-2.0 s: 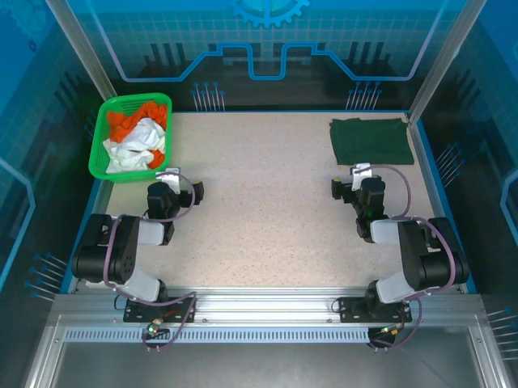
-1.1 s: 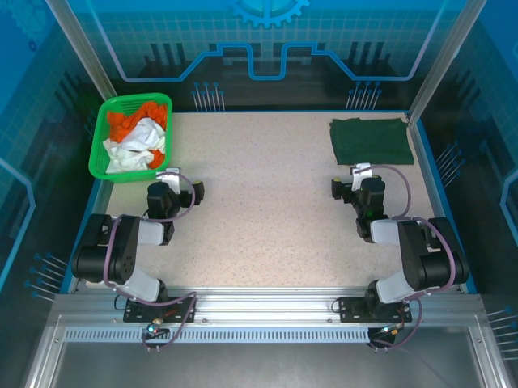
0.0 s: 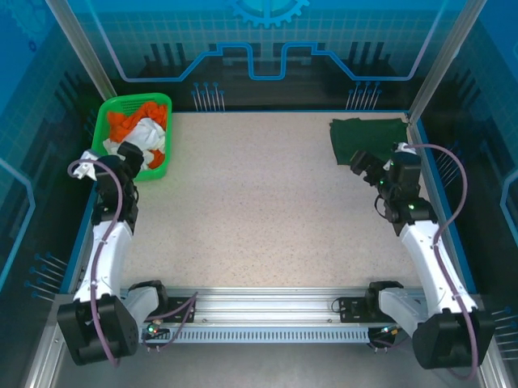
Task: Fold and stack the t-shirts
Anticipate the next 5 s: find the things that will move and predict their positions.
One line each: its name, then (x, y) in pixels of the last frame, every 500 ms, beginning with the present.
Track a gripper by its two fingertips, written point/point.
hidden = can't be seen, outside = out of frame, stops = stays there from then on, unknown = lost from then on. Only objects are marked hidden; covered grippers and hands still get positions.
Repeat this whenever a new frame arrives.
white t-shirt with robot arm print: (134, 148) (134, 148) (134, 148) (135, 148) (135, 147) (160, 134) (198, 113) (236, 93) (275, 158) (278, 194) (273, 193)
robot's left gripper: (111, 173)/(126, 148) (124, 158)/(140, 133) (145, 151)/(160, 130) (151, 148)/(159, 132) (157, 137)/(157, 136) (123, 95)/(123, 94) (113, 48)/(114, 47) outside (244, 104)/(260, 89) (218, 175)/(237, 162) (230, 215)/(248, 202)
robot's right gripper: (360, 156)/(385, 170) (269, 214)/(295, 207) (270, 221)/(296, 213) (270, 223)/(296, 216) (266, 222)/(291, 214) (257, 212)/(280, 204) (258, 209)/(281, 201) (281, 179)/(308, 173) (310, 174)/(338, 175) (336, 215)/(360, 224) (327, 234)/(348, 245)

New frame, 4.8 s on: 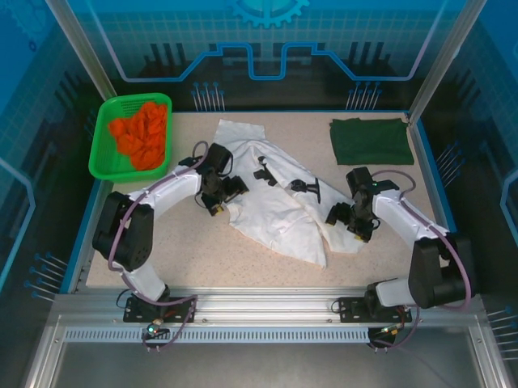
white t-shirt with robot arm print: (278, 194) (266, 192) (254, 190) (245, 188) (241, 186) (238, 185) (236, 186) (234, 186) (233, 183) (236, 189) (237, 191)
robot's left gripper: (223, 209)/(243, 195) (241, 205)/(241, 204) (198, 189)/(201, 186) (214, 213)/(235, 206) (233, 256)/(257, 247) (245, 243)/(258, 240) (232, 233)/(232, 232) (217, 228)/(217, 227) (217, 221)/(217, 221) (214, 188)/(215, 188) (216, 184)/(216, 184)
robot's right gripper: (332, 225)/(354, 236) (328, 236)/(339, 242) (325, 193)/(325, 193) (326, 173)/(326, 173) (322, 182)/(323, 183) (326, 185)/(328, 186) (317, 221)/(331, 229) (305, 231)/(316, 236) (302, 222)/(302, 222) (305, 180)/(313, 185) (265, 236)/(279, 241)

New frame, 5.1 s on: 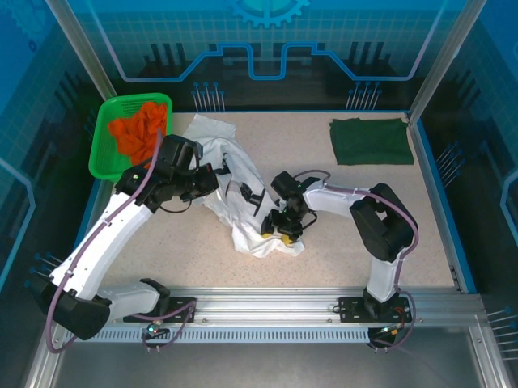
white t-shirt with robot arm print: (237, 191) (237, 183) (236, 184) (259, 167) (257, 207) (251, 206) (240, 192) stops
robot's left gripper: (215, 183)/(215, 183) (198, 180)/(198, 179) (180, 198)/(180, 198) (195, 177)/(195, 177) (181, 202)/(181, 201) (190, 203)/(191, 203) (190, 201)/(191, 201) (191, 203)/(192, 203) (192, 208)/(193, 208) stops
robot's right gripper: (265, 237)/(280, 242) (296, 204)/(296, 204) (316, 190)/(316, 190) (324, 142)/(324, 142) (323, 206)/(338, 214) (306, 212)/(317, 217) (277, 171)/(291, 179) (317, 206)/(332, 216) (315, 217)/(323, 223) (302, 216)/(308, 220) (295, 200)/(297, 201)

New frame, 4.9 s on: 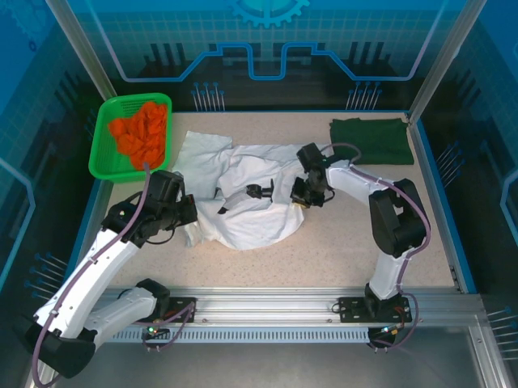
white t-shirt with robot arm print: (243, 191) (246, 193) (246, 193) (246, 193) (246, 190) (245, 179) (263, 131) (271, 170) (267, 210) stops
robot's left gripper: (191, 209)/(192, 209) (189, 223)/(189, 223) (189, 229)/(190, 229) (190, 227)/(190, 227) (193, 223)/(193, 222) (200, 184)/(200, 184) (223, 67)/(223, 67) (194, 219)/(197, 218) (192, 191)/(205, 184) (226, 187)/(245, 181) (221, 193)/(239, 190)
robot's right gripper: (297, 204)/(298, 204) (323, 222)/(324, 222) (314, 224)/(322, 228) (311, 224)/(314, 225) (311, 213)/(311, 214) (329, 177)/(329, 177) (340, 86)/(340, 86) (340, 212)/(340, 212) (334, 193)/(348, 200) (306, 160)/(318, 165) (310, 152)/(322, 158)

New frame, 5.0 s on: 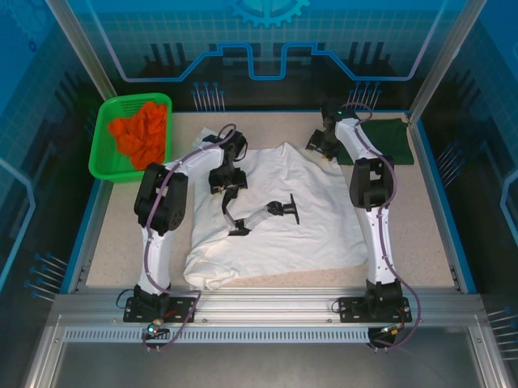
white t-shirt with robot arm print: (267, 210) (267, 208) (266, 207) (265, 206) (264, 206) (263, 206) (262, 206) (259, 207) (257, 208) (257, 201) (255, 198)
robot's left gripper: (221, 193)/(239, 190) (217, 191)/(220, 191) (208, 186)/(208, 186) (163, 194)/(166, 192) (176, 190)/(195, 179) (196, 226)/(214, 216) (182, 235)/(183, 235) (140, 263)/(157, 242) (202, 187)/(212, 182) (214, 167)/(224, 163) (199, 159)/(218, 151)
robot's right gripper: (310, 152)/(322, 158) (311, 143)/(321, 150) (310, 141)/(320, 149) (309, 139)/(320, 149) (299, 145)/(311, 152) (293, 156)/(308, 162) (296, 168)/(310, 174) (300, 165)/(314, 173) (299, 146)/(312, 153) (316, 144)/(328, 152) (313, 137)/(326, 149)

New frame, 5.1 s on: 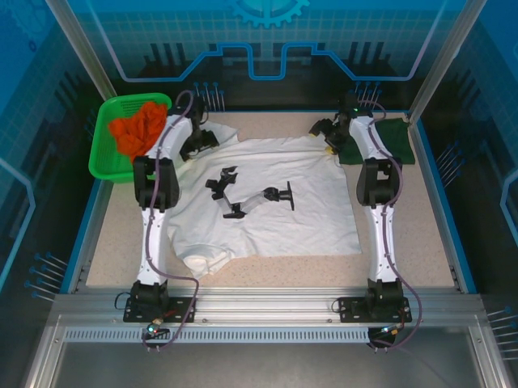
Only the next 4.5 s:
white t-shirt with robot arm print: (255, 197) (255, 197) (255, 197) (255, 197) (255, 197) (255, 197) (255, 199) (254, 200) (251, 195) (250, 181)
robot's left gripper: (191, 159)/(211, 150) (186, 192)/(208, 181) (183, 265)/(201, 255) (191, 289)/(207, 277) (198, 283)/(211, 274) (194, 278)/(206, 270) (197, 269)/(197, 269) (181, 272)/(182, 272) (182, 261)/(182, 261) (182, 196)/(182, 195)
robot's right gripper: (311, 137)/(324, 149) (332, 181)/(349, 192) (347, 235)/(361, 247) (349, 251)/(360, 263) (352, 249)/(358, 256) (353, 249)/(358, 254) (355, 251)/(356, 251) (359, 245)/(359, 245) (362, 226)/(363, 226) (354, 177)/(354, 177)

